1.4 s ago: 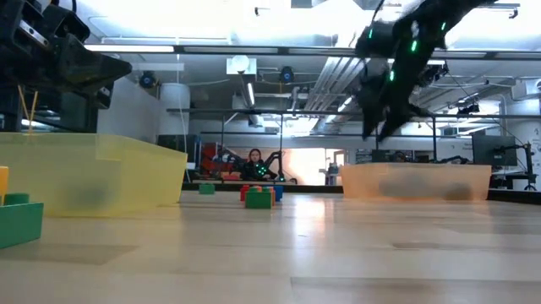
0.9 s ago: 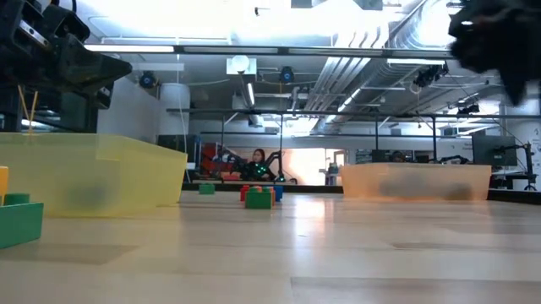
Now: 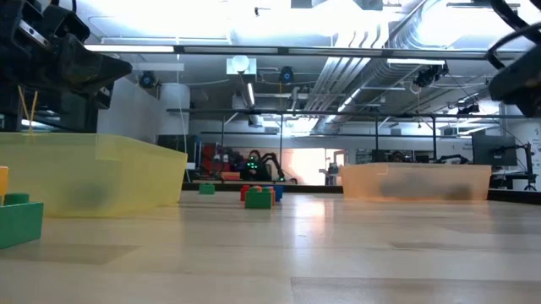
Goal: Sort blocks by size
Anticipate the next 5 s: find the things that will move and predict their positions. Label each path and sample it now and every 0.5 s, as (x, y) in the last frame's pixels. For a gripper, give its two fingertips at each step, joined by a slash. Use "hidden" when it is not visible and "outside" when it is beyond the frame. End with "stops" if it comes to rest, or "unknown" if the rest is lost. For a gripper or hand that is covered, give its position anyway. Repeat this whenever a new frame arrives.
large yellow block: hidden hidden hidden (397, 131) (382, 159) (382, 163) (383, 185) stops
robot's right gripper: outside outside (427, 87)/(442, 90) (383, 135)/(394, 139) (371, 158)/(381, 162) (365, 155)/(384, 164) (445, 110)/(483, 127) outside outside outside (511, 95)/(528, 100)

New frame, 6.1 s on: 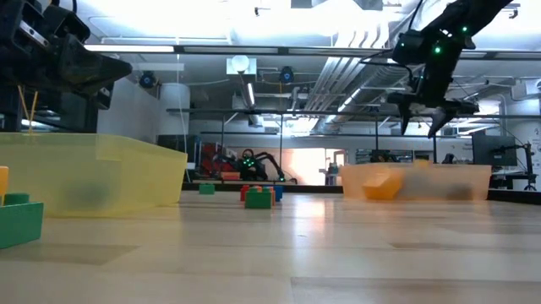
small red block: (247, 193) (247, 193) (247, 193) (247, 193) (247, 193) (247, 193) (247, 193) (247, 193) (203, 144) (79, 124) hidden
robot's left gripper: (130, 71)/(130, 71) (130, 71)/(130, 71) (130, 71)/(130, 71) (131, 65)/(131, 65) (182, 34)/(181, 21) (232, 144)/(235, 139) (250, 182)/(249, 188) (250, 205)/(250, 208) (204, 130)/(205, 127) (83, 134)/(82, 126) outside
robot's right gripper: (403, 135)/(428, 139) (342, 99)/(363, 116) (363, 2)/(378, 48) outside/(374, 42) (333, 26)/(348, 62) outside/(365, 11) outside/(389, 9) outside/(385, 12) outside/(370, 24) (350, 5)/(358, 38) (352, 4)/(358, 37)

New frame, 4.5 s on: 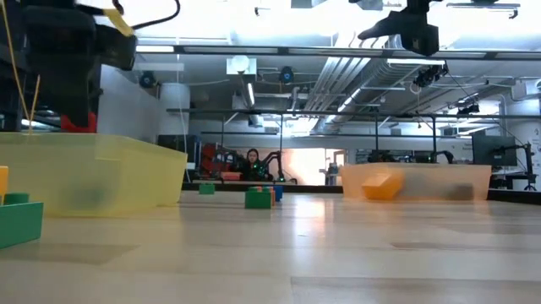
large yellow block: (3, 193) (3, 193) (3, 193) (7, 188) (26, 187) (36, 187) stops
small green block: (18, 221) (18, 221) (18, 221) (24, 223) (64, 225) (89, 226) stops
robot's left gripper: (83, 134)/(82, 126) outside outside outside outside outside outside outside outside outside (62, 33)/(64, 18)
robot's right gripper: (350, 5)/(358, 38) (352, 4)/(358, 37) (354, 15)/(361, 45) (355, 15)/(361, 45) (355, 17)/(361, 47) (354, 22)/(360, 49) (351, 27)/(359, 53) (343, 38)/(353, 63) (342, 40)/(352, 64) (343, 40)/(352, 64) (345, 25)/(352, 54)

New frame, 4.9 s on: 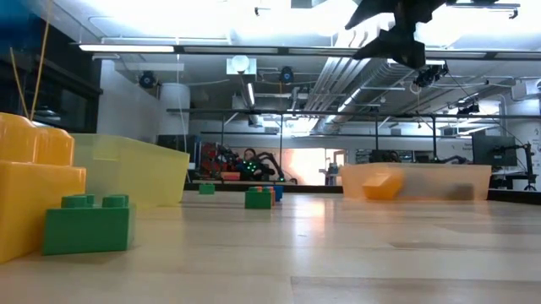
large blue block: (12, 24) (98, 114) (110, 184) stops
large blue block: hidden hidden hidden hidden hidden hidden hidden hidden (63, 43) (137, 73) (298, 51)
robot's left gripper: outside (86, 104)/(90, 96) (14, 58)/(18, 20) outside outside outside outside outside (76, 33)/(84, 29) (116, 63)/(119, 61) (284, 49)/(288, 44)
robot's right gripper: (345, 31)/(353, 58) (341, 3)/(347, 36) outside/(355, 28) (366, 25)/(368, 54) (371, 32)/(370, 59) (376, 39)/(374, 64) (376, 42)/(373, 66) (379, 50)/(377, 71) (373, 54)/(374, 73) (361, 43)/(369, 68) outside

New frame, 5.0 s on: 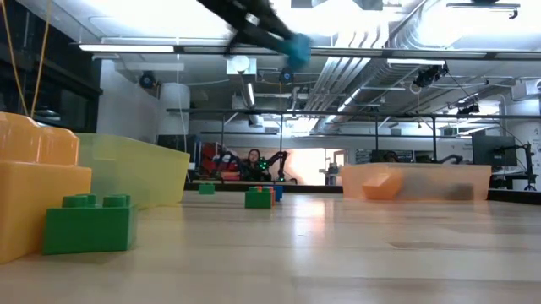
large blue block: (298, 51) (356, 131) hidden hidden hidden hidden hidden hidden hidden hidden hidden
translucent yellow bin: (91, 174) (91, 174) (91, 174) (91, 174) (91, 174) (94, 174) (101, 174) stops
robot's left gripper: (284, 49)/(288, 44) (354, 122)/(363, 116) (325, 108)/(337, 96) (239, 80)/(242, 57) (147, 137)/(116, 141) (138, 163)/(101, 177) (147, 159)/(110, 175) (164, 176)/(132, 197) (175, 151)/(144, 170) (128, 134)/(108, 105) (118, 187)/(125, 161)
robot's right gripper: outside outside outside outside outside outside/(359, 6) outside/(359, 6) outside/(360, 9) outside/(358, 14) stops

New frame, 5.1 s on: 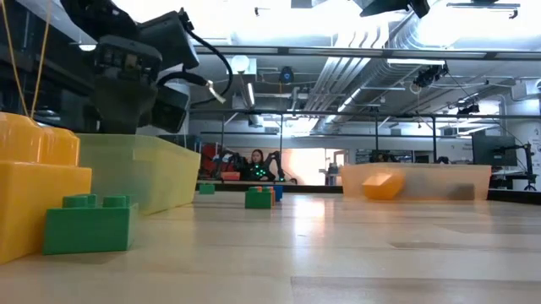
large blue block: (117, 186) (117, 186) (117, 186) (121, 157) (148, 107) (268, 58) (349, 78) hidden hidden hidden hidden
robot's left gripper: (115, 185)/(122, 157) (115, 182)/(124, 154) (126, 167)/(130, 153) (115, 159)/(115, 158) (128, 98)/(128, 98) (265, 14)/(265, 14) (365, 98)/(365, 98) (365, 105)/(373, 97) (321, 60)/(324, 39) (233, 85)/(234, 68) (278, 154)/(279, 154)
robot's right gripper: outside/(359, 16) (348, 1)/(359, 17) (348, 2)/(360, 18) (350, 5)/(361, 20) (350, 4)/(361, 19) outside outside outside outside outside outside/(325, 3)

